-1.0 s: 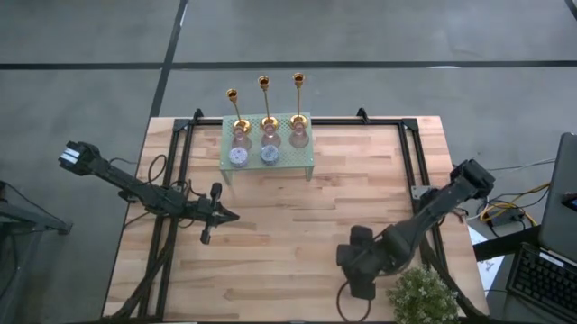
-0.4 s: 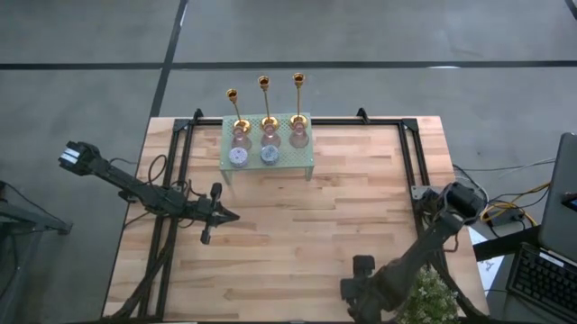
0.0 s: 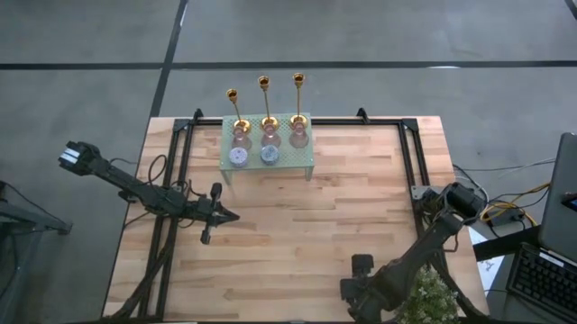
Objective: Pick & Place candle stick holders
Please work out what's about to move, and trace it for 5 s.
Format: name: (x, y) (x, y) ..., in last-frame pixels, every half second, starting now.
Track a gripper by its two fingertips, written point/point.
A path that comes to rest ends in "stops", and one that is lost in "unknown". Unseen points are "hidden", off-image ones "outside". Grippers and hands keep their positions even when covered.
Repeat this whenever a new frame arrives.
pink round candle tin: hidden hidden hidden hidden hidden hidden hidden (307, 157) (298, 150) stops
robot's right gripper: (355, 304)/(353, 279) (354, 305)/(351, 280) (353, 305)/(351, 281) (352, 302)/(351, 282) (349, 299)/(347, 279) (343, 277)/(341, 258) (322, 235)/(322, 216) (299, 175)/(307, 160) (292, 163)/(301, 149) (293, 159)/(302, 146) (292, 161)/(302, 145)

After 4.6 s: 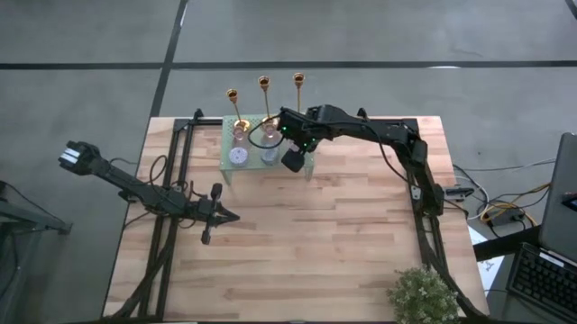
robot's right gripper: (293, 159)/(302, 146) (292, 161)/(303, 145) (300, 161)/(311, 144) (308, 180)/(311, 172) (321, 203)/(321, 203) (339, 207)/(339, 207) (349, 205)/(349, 205) (362, 200)/(362, 200) (360, 203)/(360, 203) stops

